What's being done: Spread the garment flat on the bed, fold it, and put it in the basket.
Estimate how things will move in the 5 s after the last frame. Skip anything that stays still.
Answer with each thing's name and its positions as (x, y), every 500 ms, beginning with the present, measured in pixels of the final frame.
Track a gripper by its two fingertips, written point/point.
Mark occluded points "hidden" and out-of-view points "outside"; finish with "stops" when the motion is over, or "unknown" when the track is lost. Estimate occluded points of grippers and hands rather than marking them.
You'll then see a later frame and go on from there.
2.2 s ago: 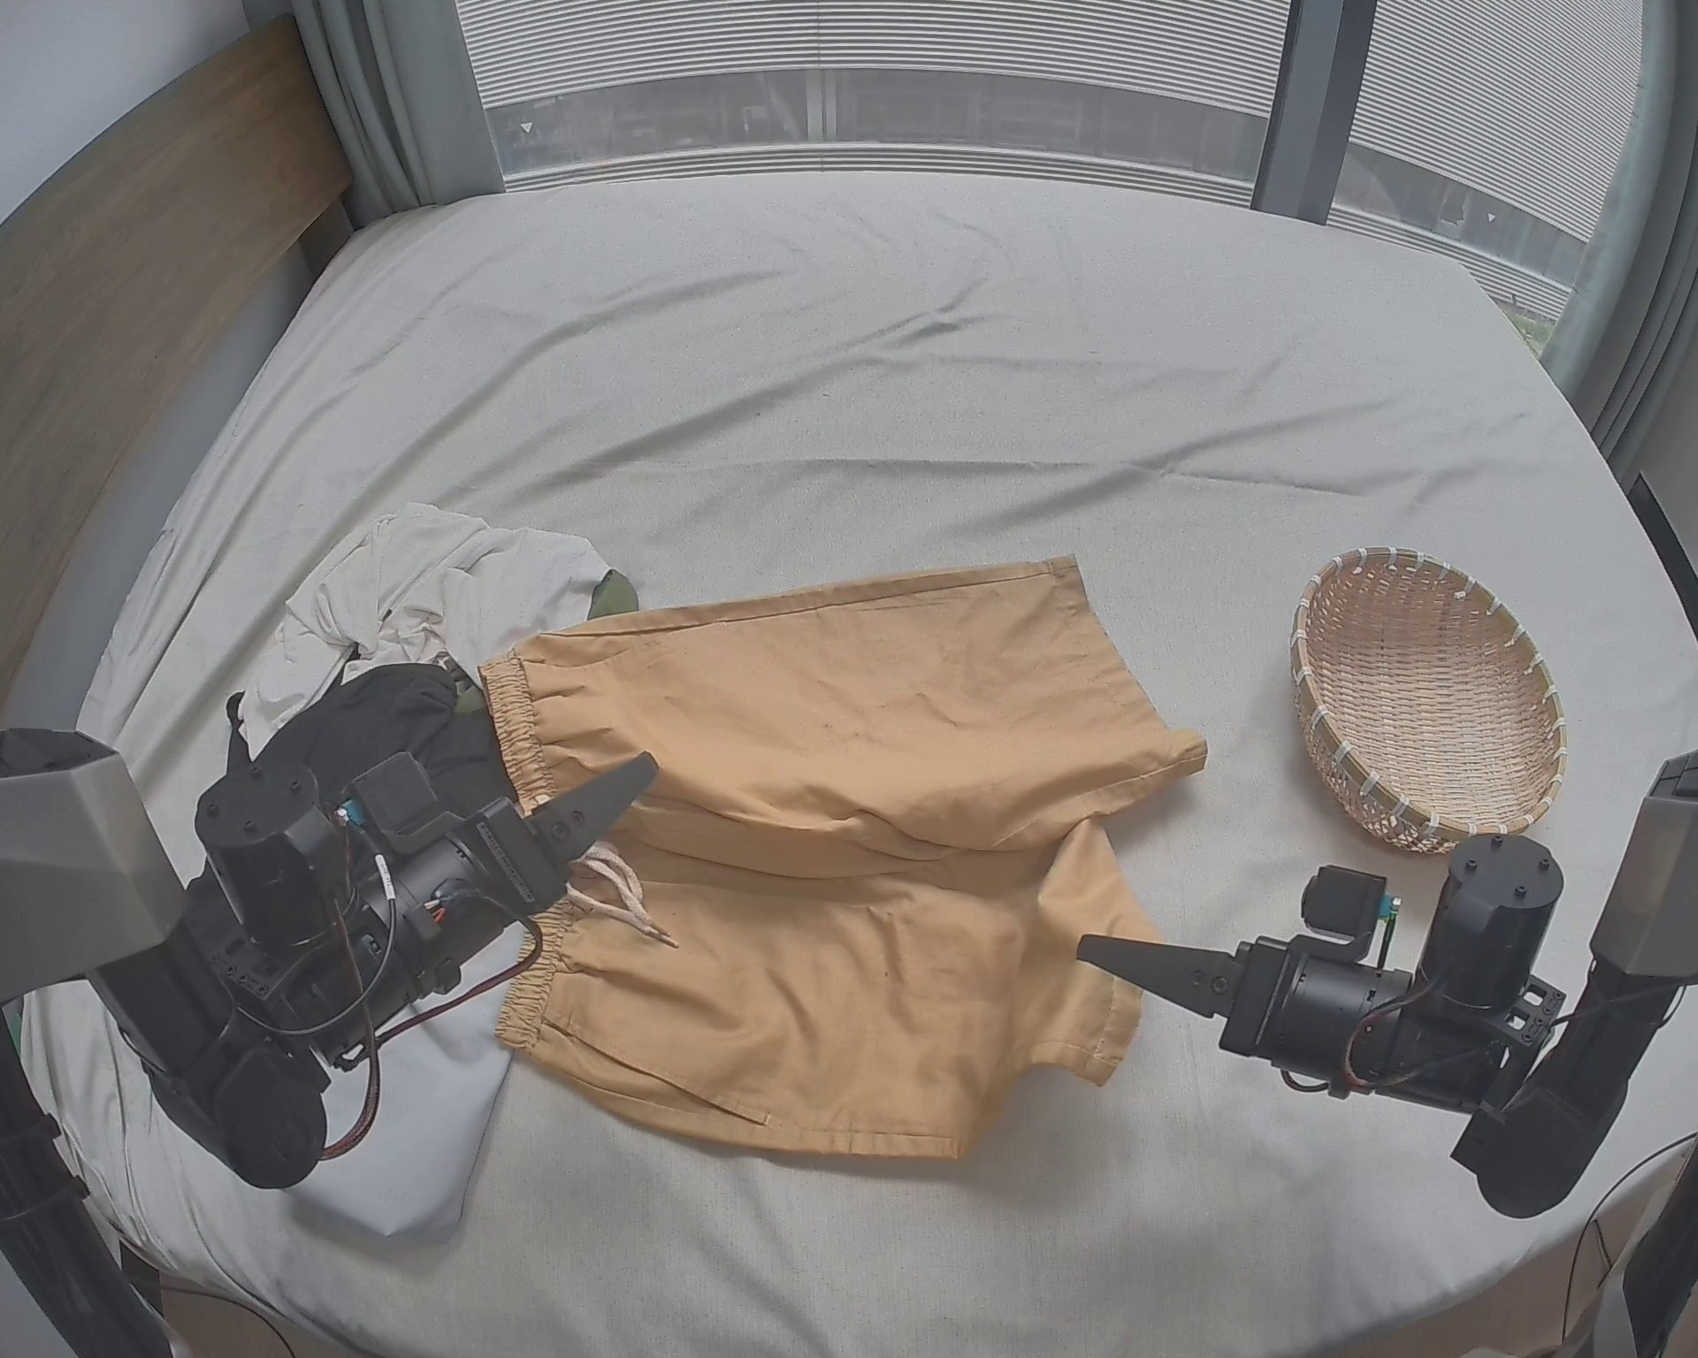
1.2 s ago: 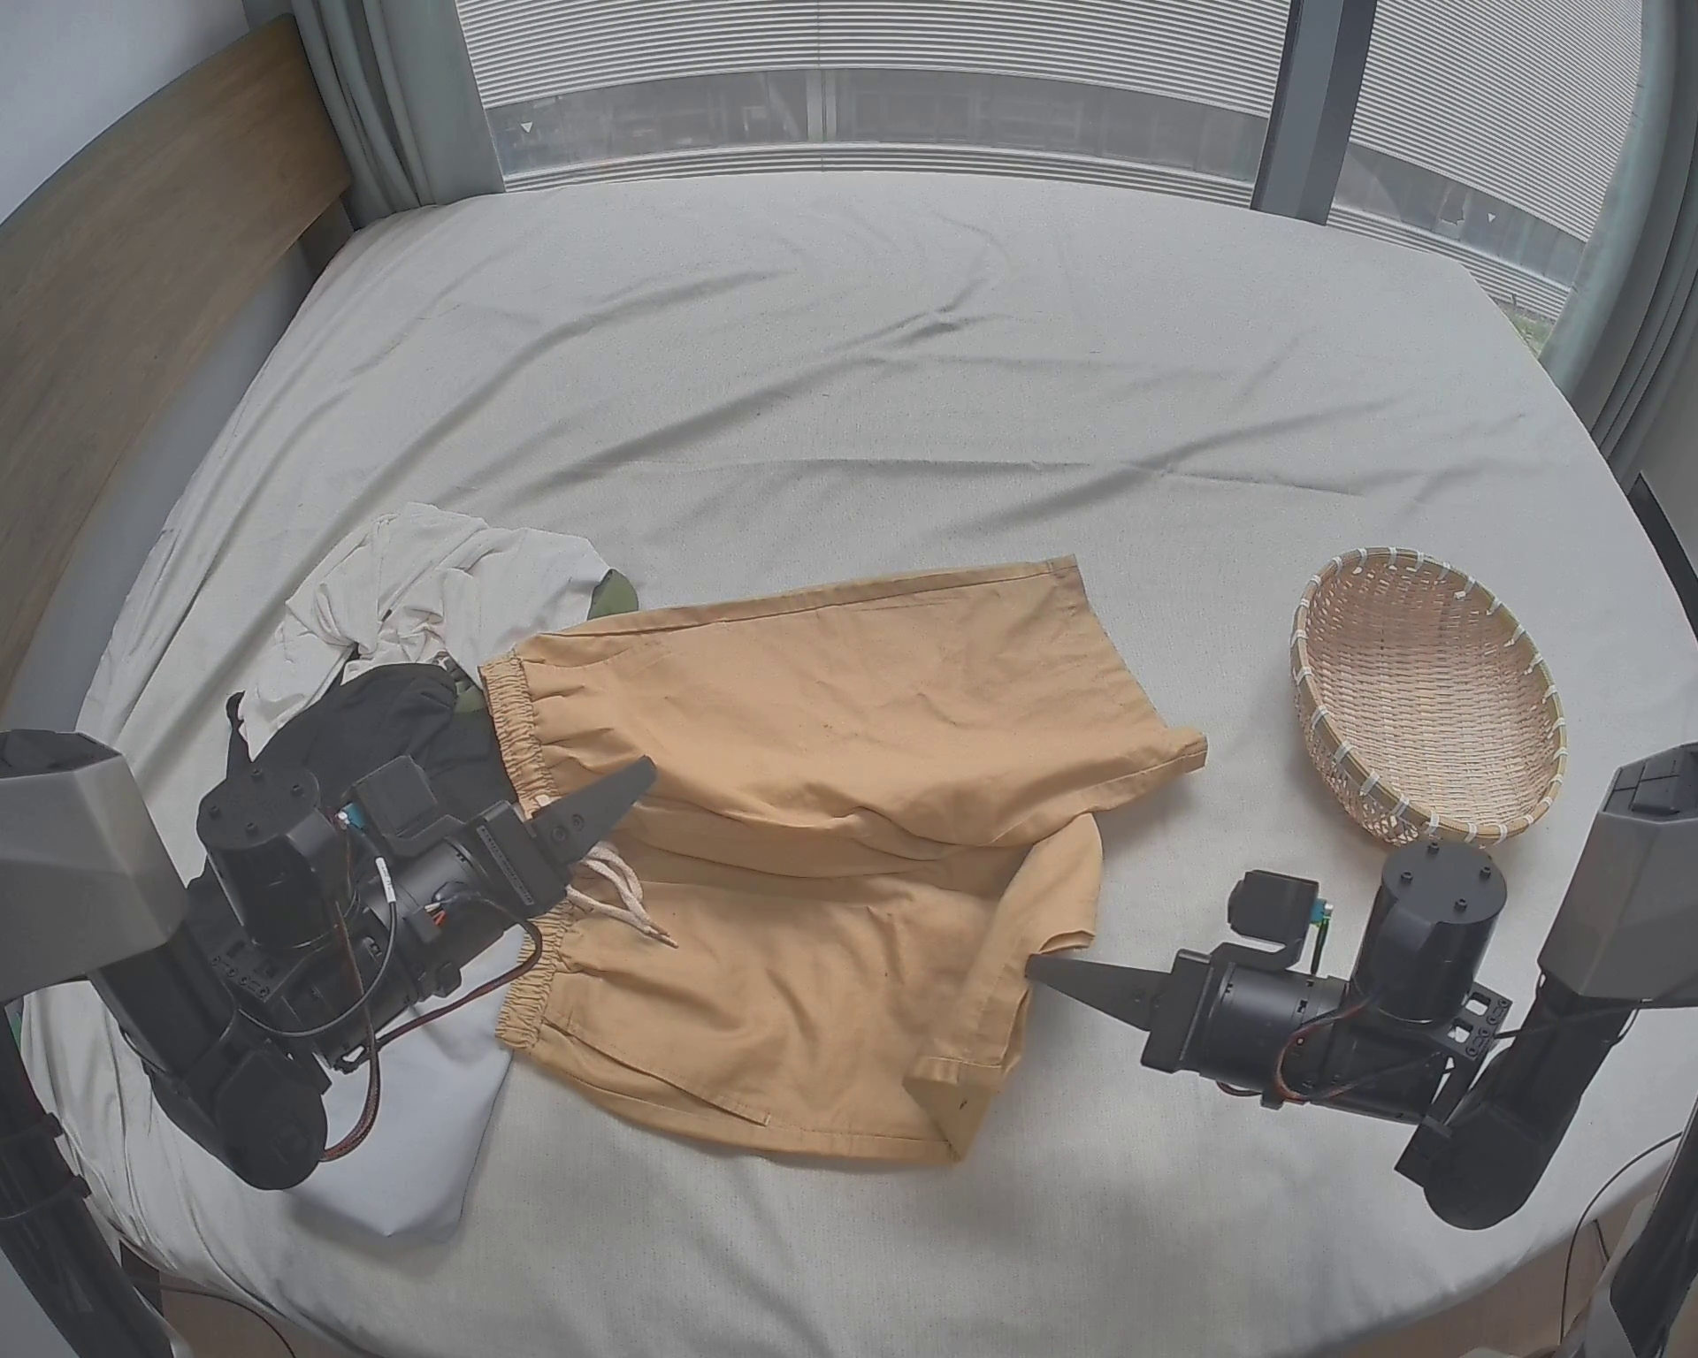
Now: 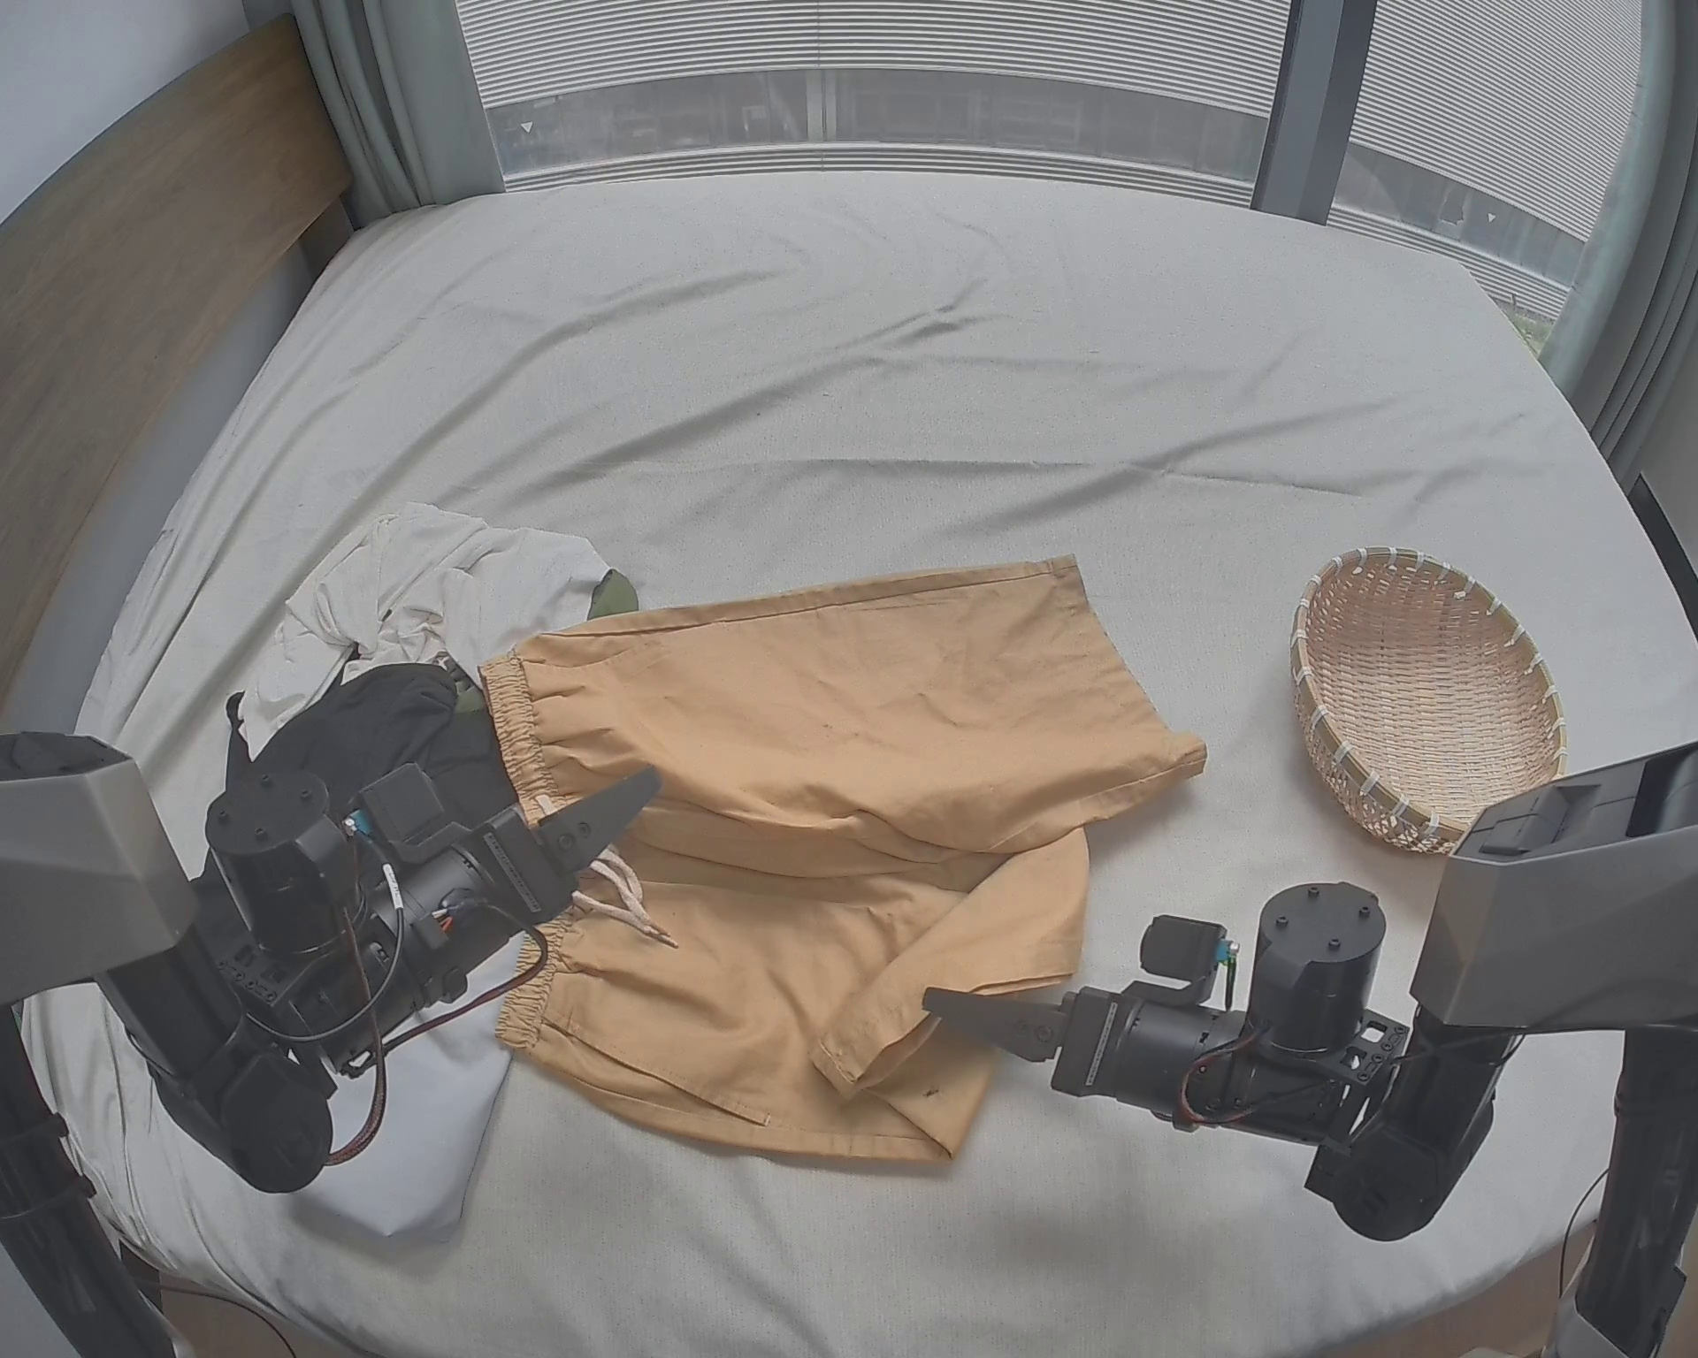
robot's right gripper: (938, 989)/(1015, 1000) (998, 952)/(1071, 976) (973, 934)/(1043, 966) (1027, 861)/(1088, 909) (1064, 828)/(1121, 883) (1005, 917)/(1071, 966) (1029, 838)/(1088, 900) (1058, 833)/(1116, 899) (1009, 889)/(1072, 950) (1031, 871)/(1068, 914) (1107, 836)/(1110, 840)

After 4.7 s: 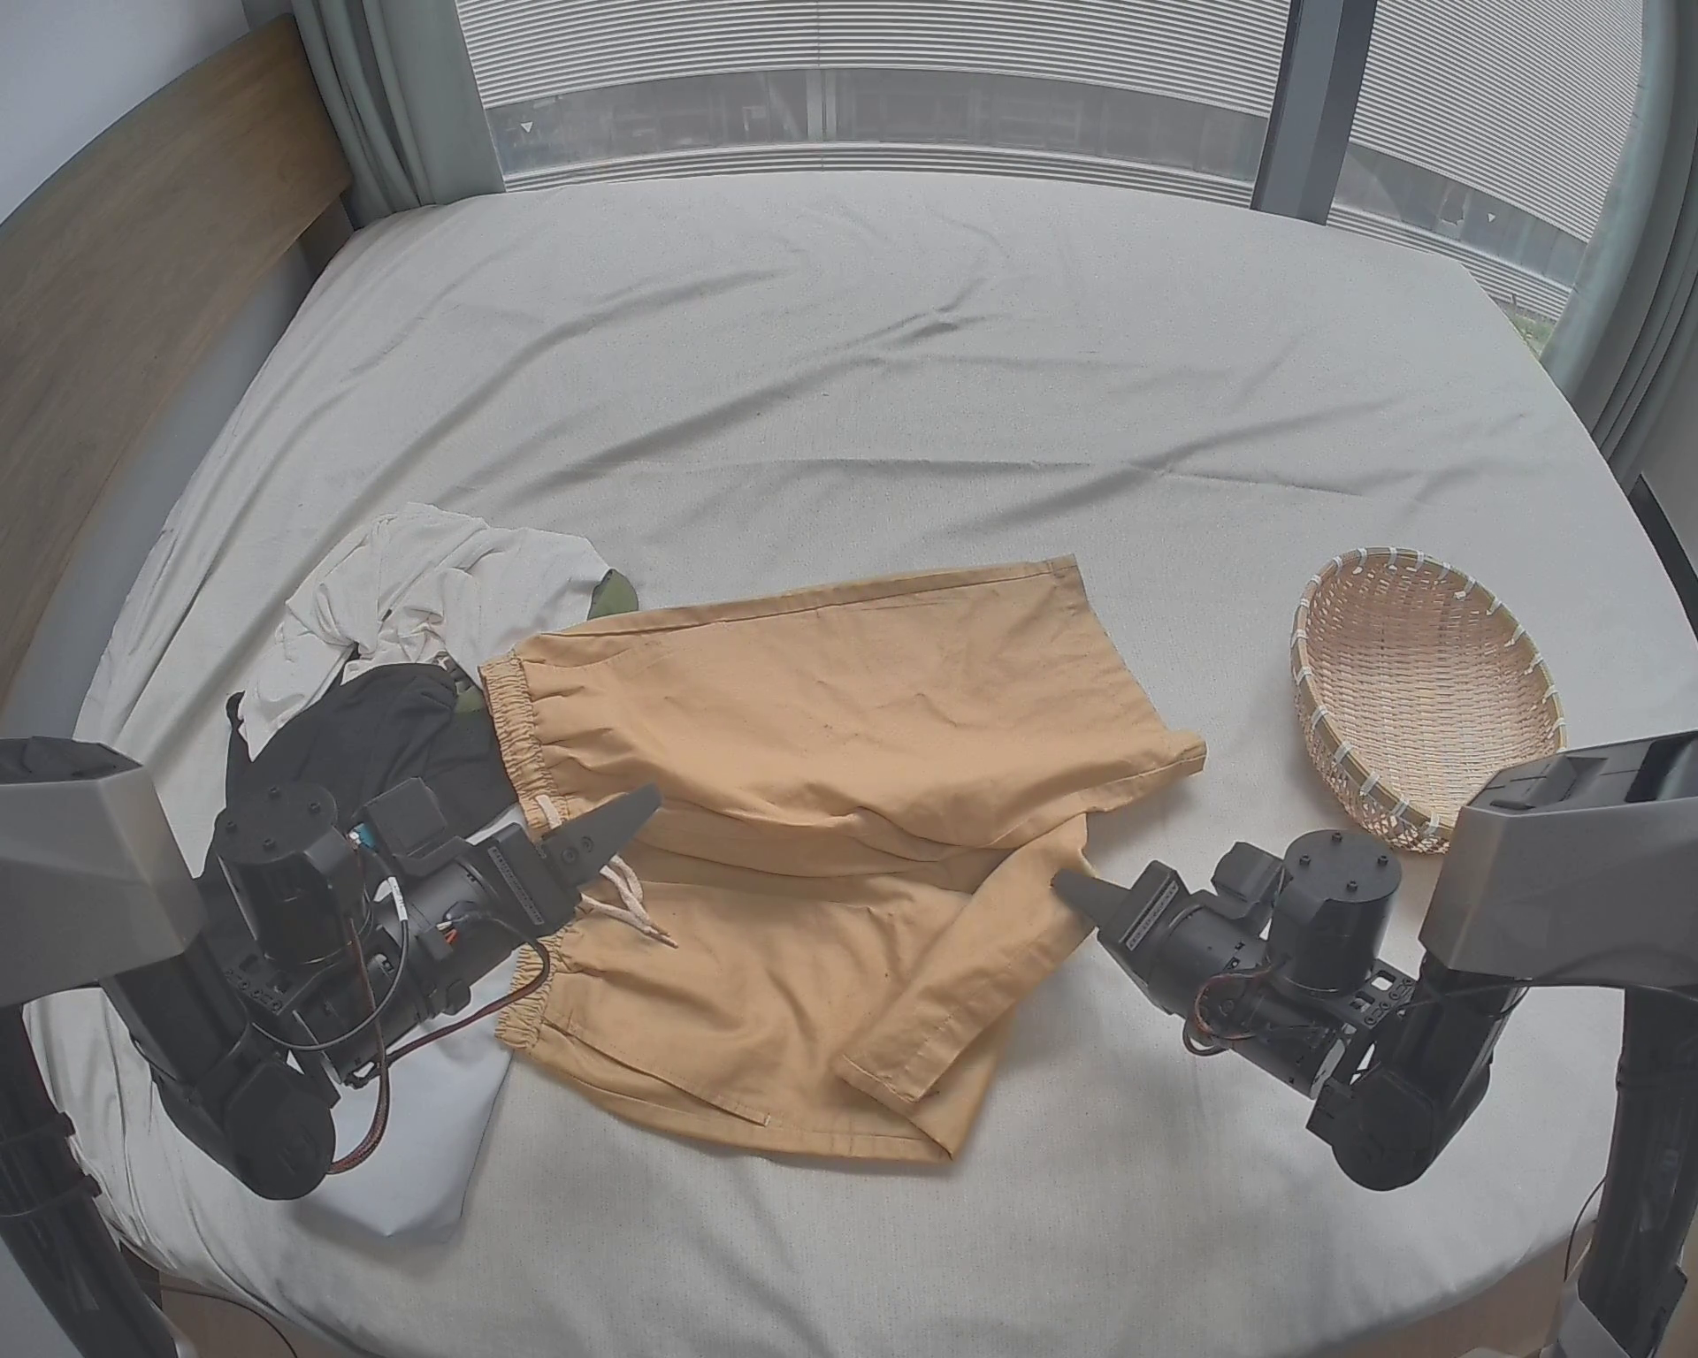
tan drawstring shorts: (820, 851) (825, 849) (844, 843) (855, 850) stops
robot's left gripper: (568, 832)/(652, 793) (571, 834)/(655, 795) (572, 845)/(657, 807) (571, 870)/(657, 833) (569, 884)/(656, 849) stops
robot's right gripper: (1069, 866)/(1073, 870) (1158, 805)/(1161, 808) (1208, 771)/(1211, 774) (1199, 743)/(1228, 774) (1186, 822)/(1247, 874) (1153, 817)/(1215, 867) (1081, 907)/(1146, 953) (1085, 937)/(1147, 984) (1084, 885)/(1141, 937) (1126, 917)/(1190, 962) (1149, 967)/(1216, 1008)

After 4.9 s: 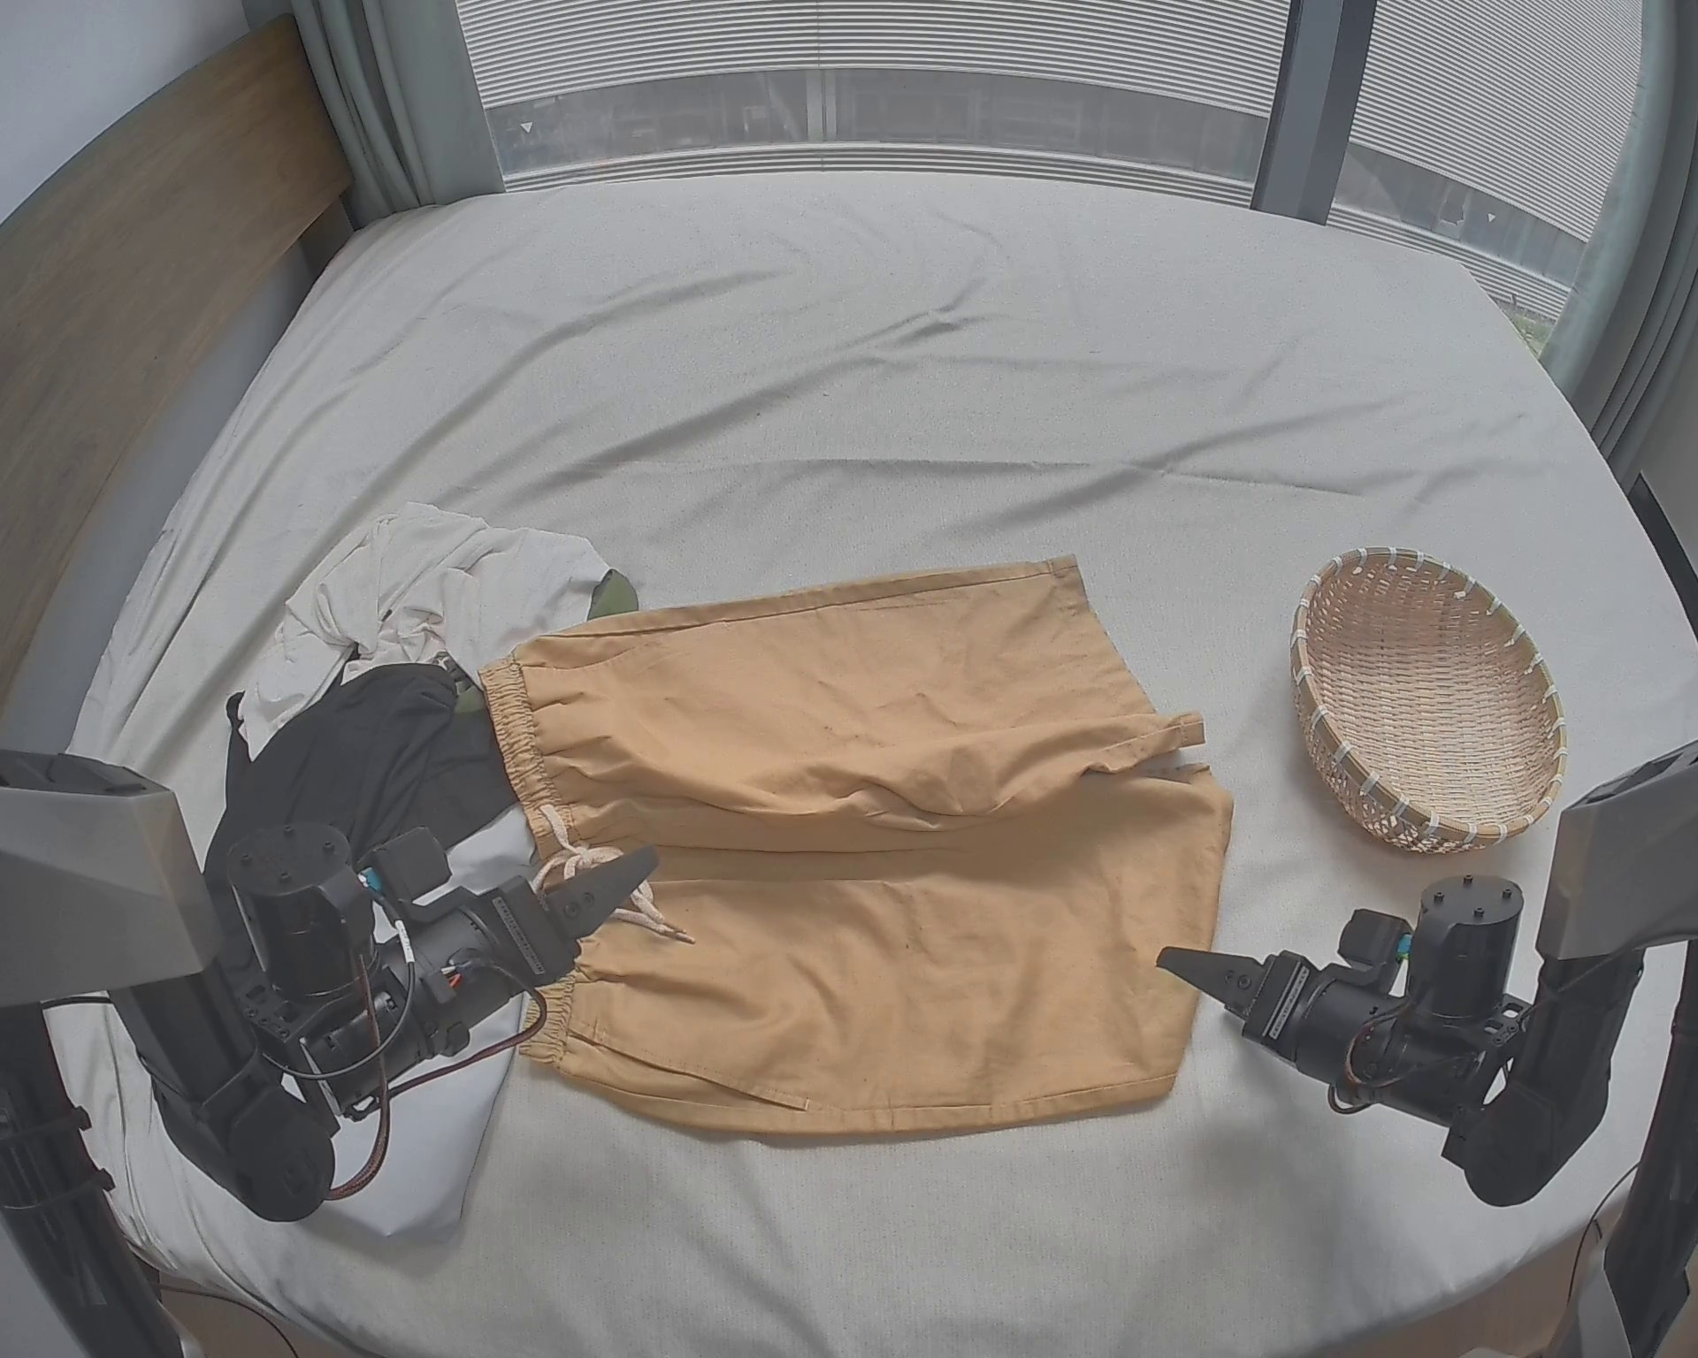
robot's right gripper: (1165, 954)/(1231, 998) (1108, 975)/(1178, 1013) (1080, 900)/(1146, 942) (1017, 876)/(1085, 915) (1037, 932)/(1109, 971) (1042, 937)/(1080, 957) (1068, 959)/(1071, 960) (1014, 933)/(1082, 980) (1012, 935)/(1080, 983) (982, 942)/(1050, 991) (1011, 913)/(1052, 948)

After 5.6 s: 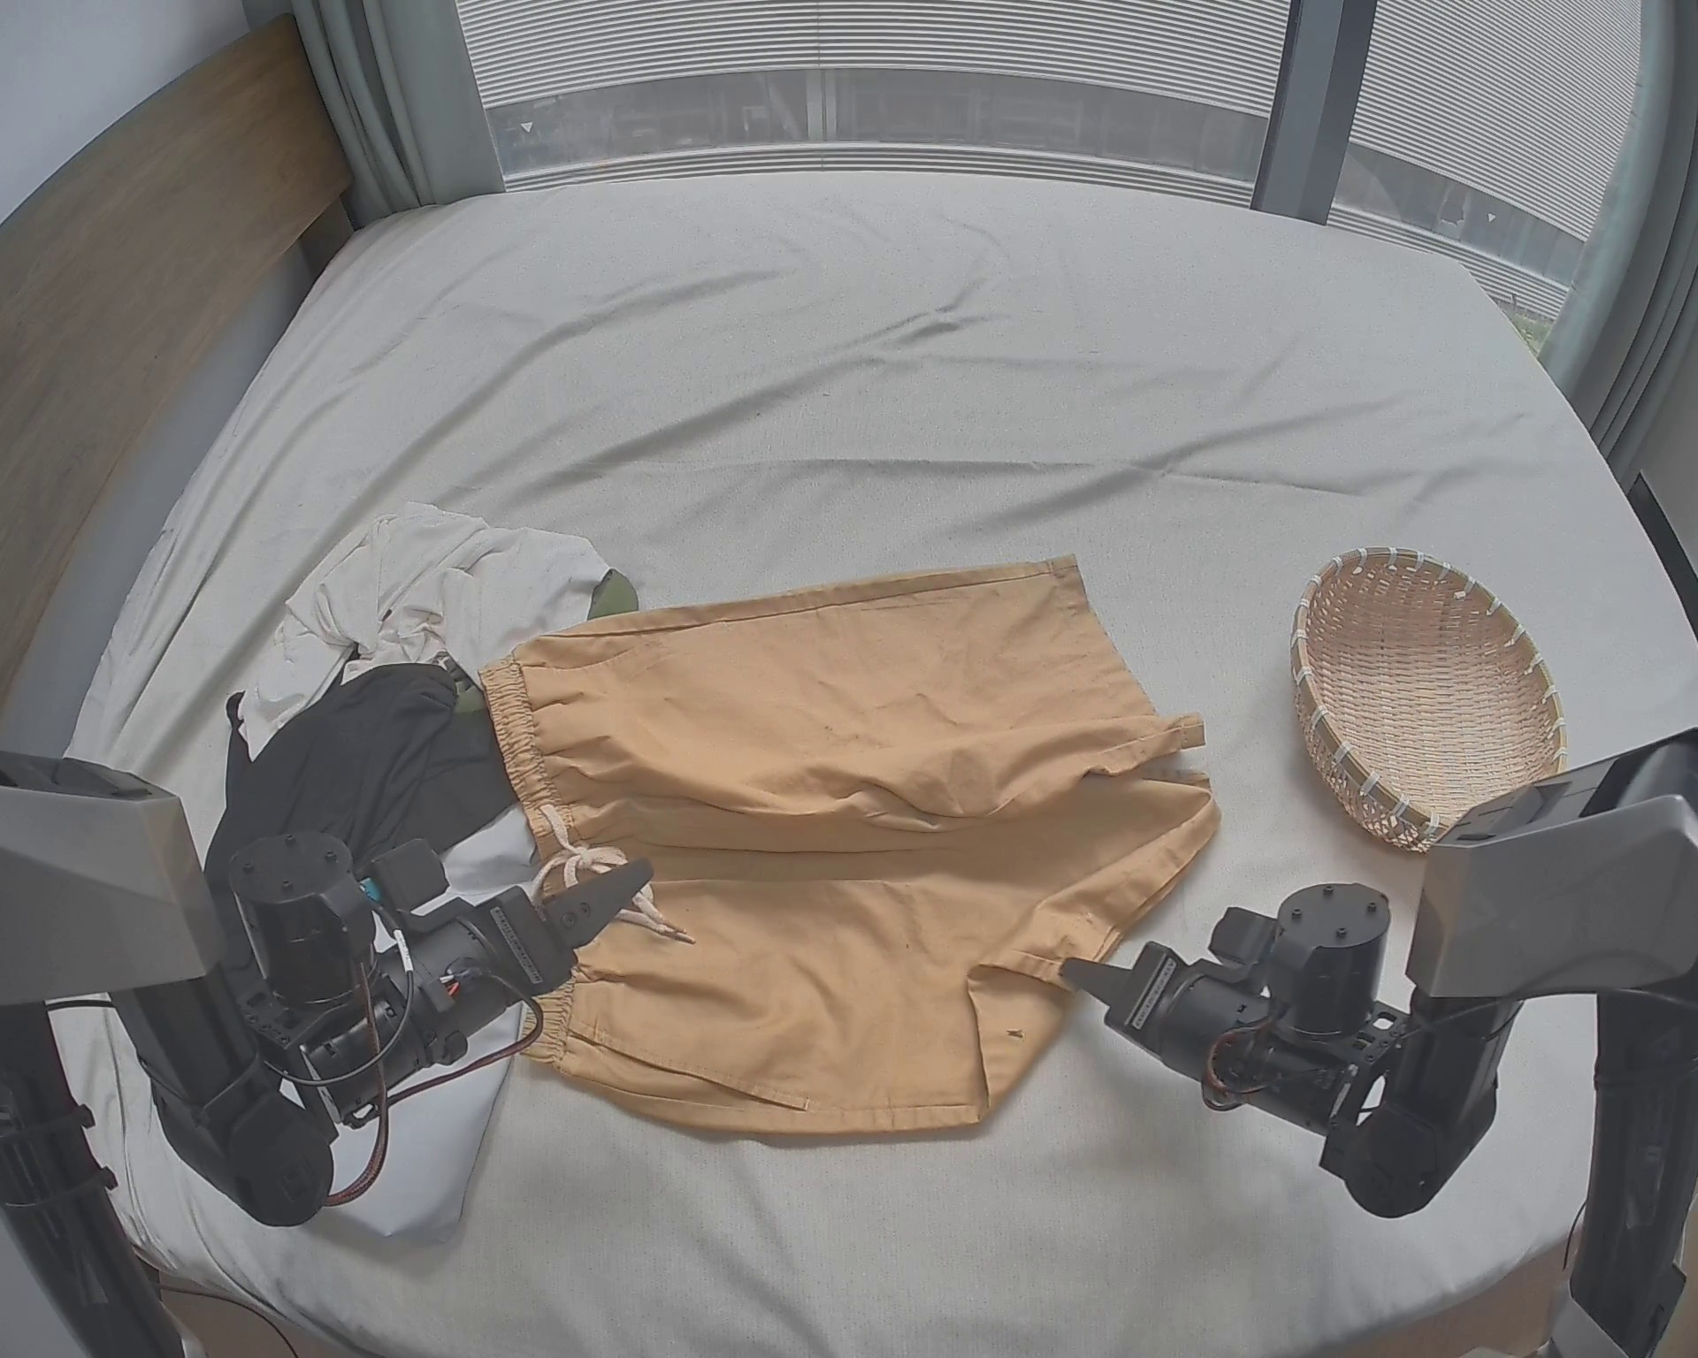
tan drawstring shorts: (844, 843) (868, 846) (871, 849) (873, 851) (872, 859) (868, 873) (868, 889) (870, 912) (868, 884) (861, 815) (858, 765)
robot's left gripper: (557, 902)/(644, 867) (537, 977)/(624, 941) (516, 1026)/(602, 991) (549, 1047)/(601, 1026) (562, 1075)/(568, 1073) (539, 1085)/(545, 1083) (536, 1122)/(543, 1121) (530, 1171)/(537, 1171) (514, 1120)/(521, 1120) (502, 918)/(508, 917) (475, 737)/(480, 733)
robot's right gripper: (1083, 958)/(1087, 961) (1253, 993)/(1257, 995) (1253, 1016)/(1257, 1019) (1253, 1019)/(1257, 1021) (1260, 1048)/(1265, 1050) (1258, 1098)/(1262, 1099) (1252, 1110)/(1257, 1111) (1256, 1157)/(1261, 1156) (1259, 1075)/(1263, 1075) (1277, 836)/(1280, 837) (1272, 658)/(1275, 660)

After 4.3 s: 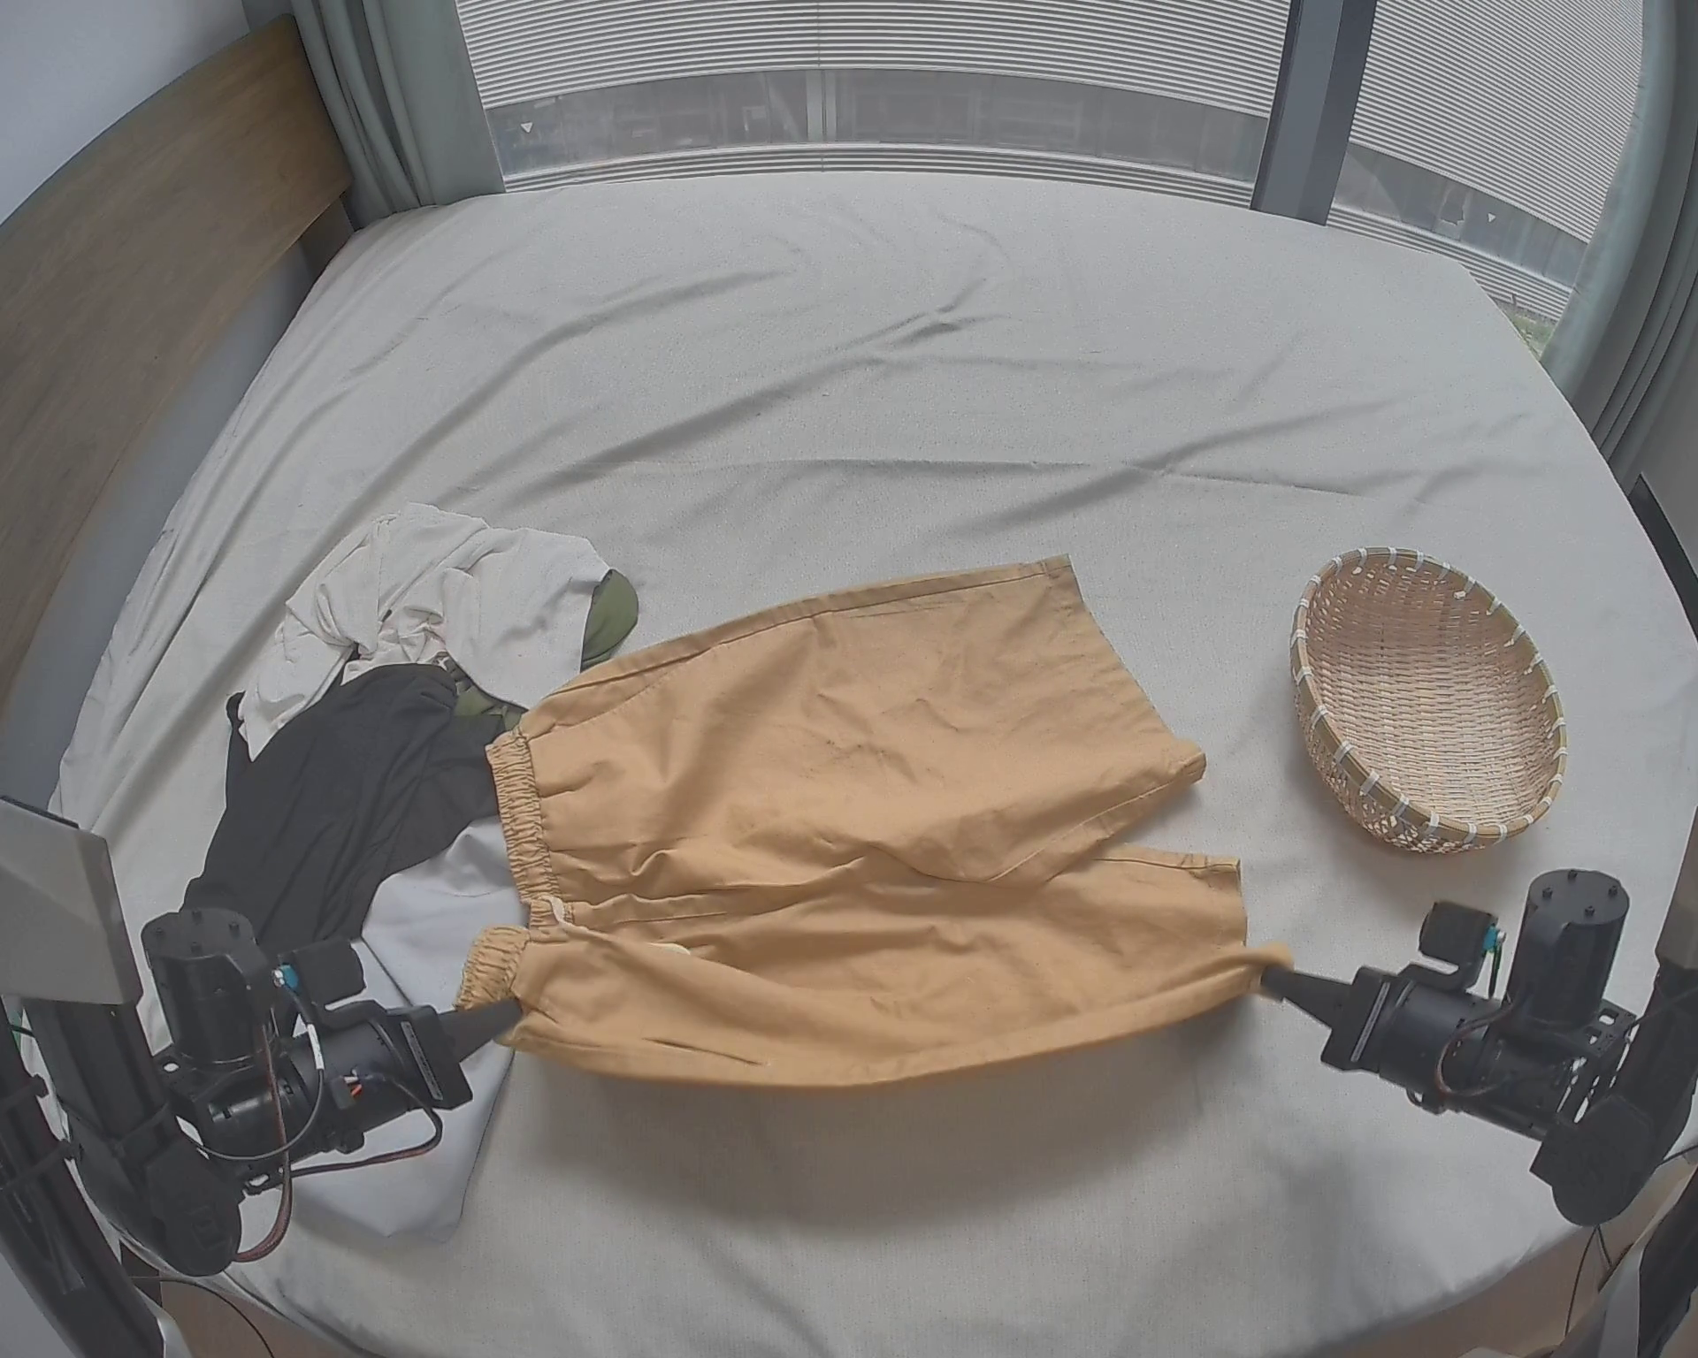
tan drawstring shorts: (862, 835) (859, 785) (857, 744) (857, 738) (860, 727) (849, 713) (849, 736) (849, 745) (849, 745) (849, 745) (866, 756)
robot's left gripper: (506, 994)/(513, 993) (490, 807)/(495, 804) (468, 720)/(473, 716) (480, 762)/(485, 758) (480, 753)/(485, 748) (465, 728)/(470, 723) (450, 747)/(508, 682) (468, 759)/(534, 689) (563, 814)/(647, 764) (571, 834)/(656, 787) (556, 836)/(640, 788)
robot's right gripper: (1273, 945)/(1277, 946) (1275, 702)/(1278, 704) (1266, 605)/(1269, 607) (1262, 556)/(1265, 559) (1221, 516)/(1224, 519) (1171, 494)/(1174, 497) (1118, 470)/(1178, 514) (1142, 634)/(1216, 682) (1155, 753)/(1232, 800) (1077, 745)/(1156, 792) (1076, 722)/(1088, 732)

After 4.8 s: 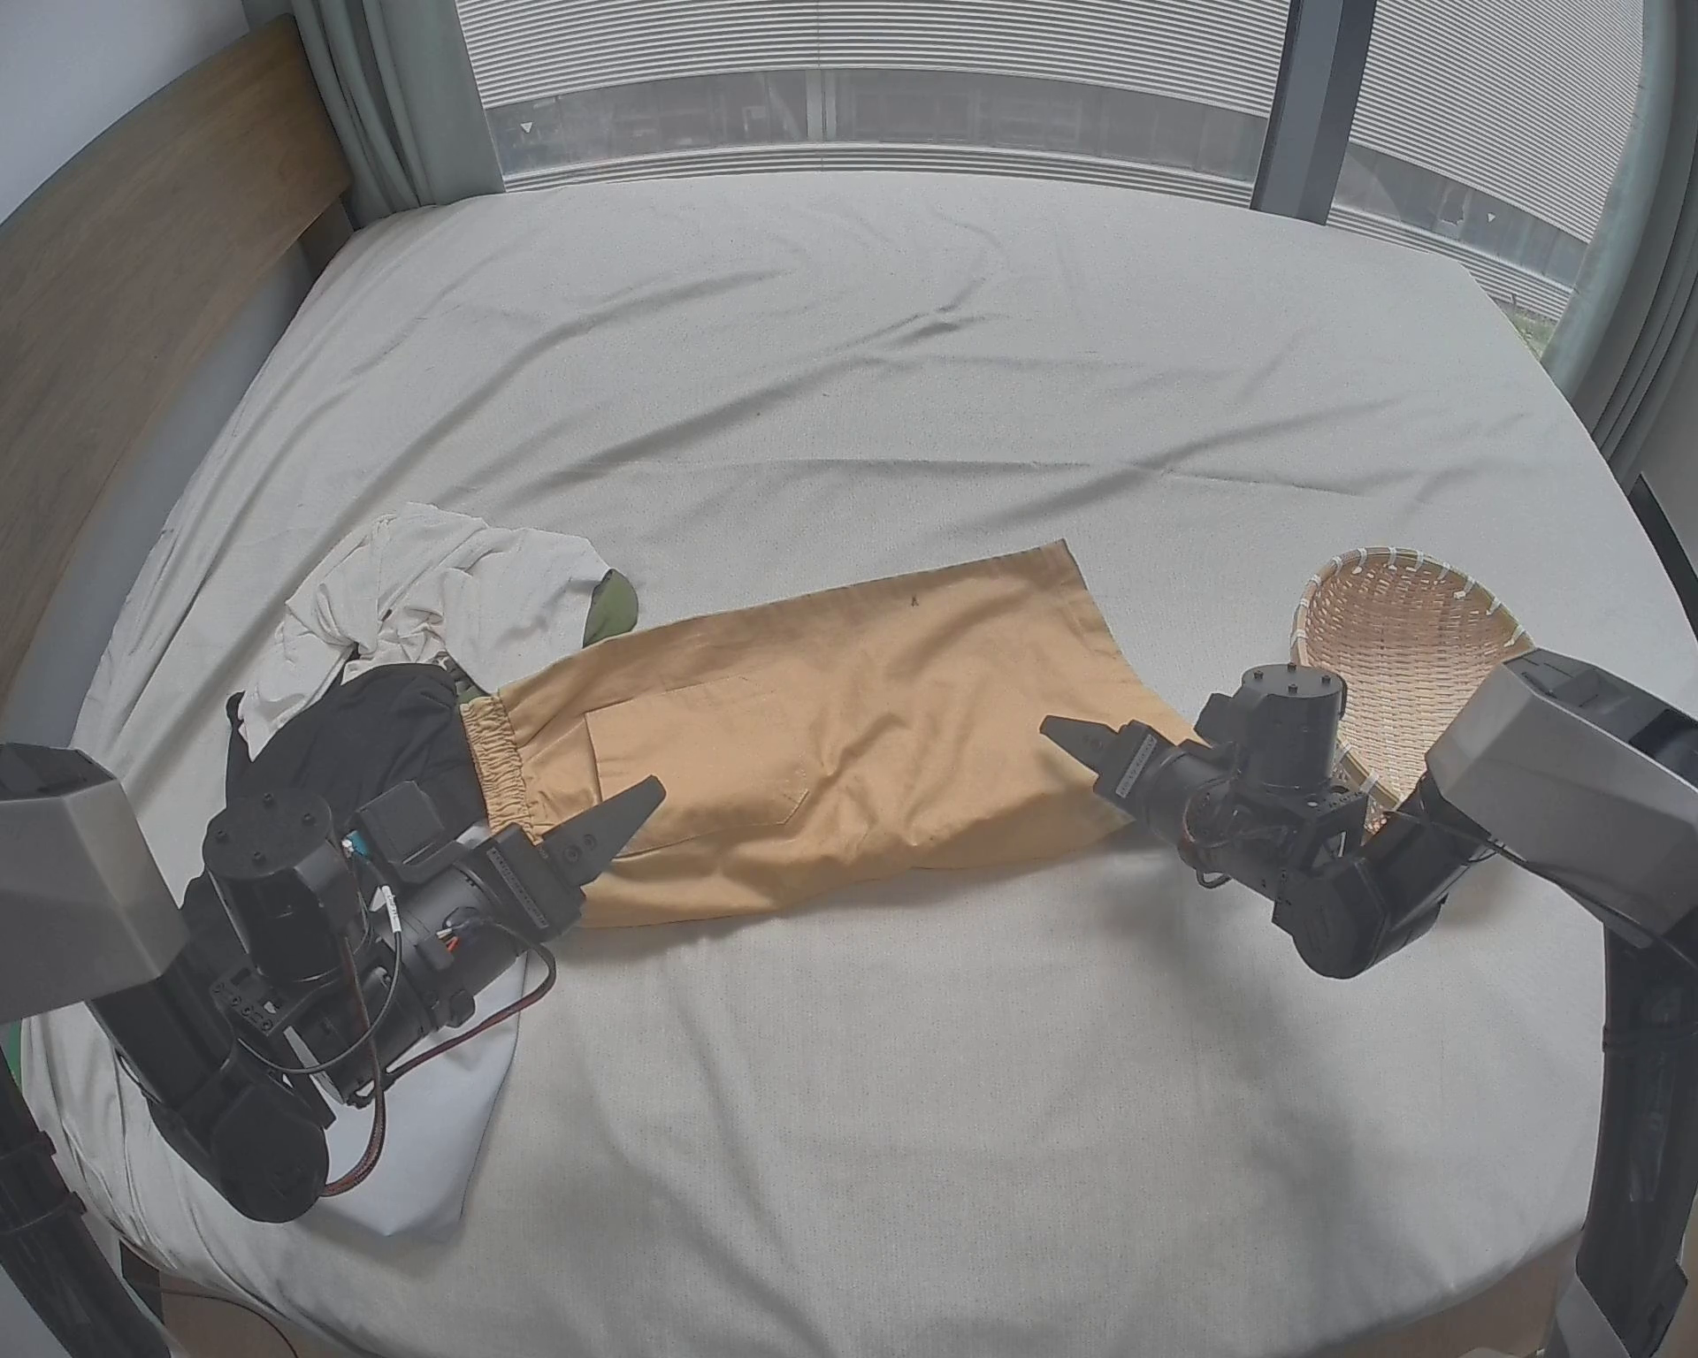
tan drawstring shorts: (849, 745) (892, 771) (934, 796) (968, 817) (968, 817) (962, 815) (920, 822) (856, 835) (885, 838) (937, 838) (990, 838)
robot's left gripper: (566, 834)/(652, 787) (534, 854)/(616, 804) (548, 880)/(631, 831) (590, 916)/(675, 873) (628, 899)/(712, 859) (659, 862)/(669, 856) (544, 849)/(554, 842) (538, 819)/(548, 811) (793, 752)/(805, 747) (953, 773)/(967, 770) (996, 808)/(1023, 804)
robot's right gripper: (1052, 713)/(1119, 761) (1097, 751)/(1101, 754) (1225, 790)/(1230, 792) (1210, 787)/(1272, 828) (1254, 807)/(1322, 854) (1274, 797)/(1340, 846) (1270, 793)/(1335, 841) (1260, 797)/(1326, 845) (1253, 805)/(1320, 853) (1236, 799)/(1301, 850) (1227, 800)/(1292, 851)

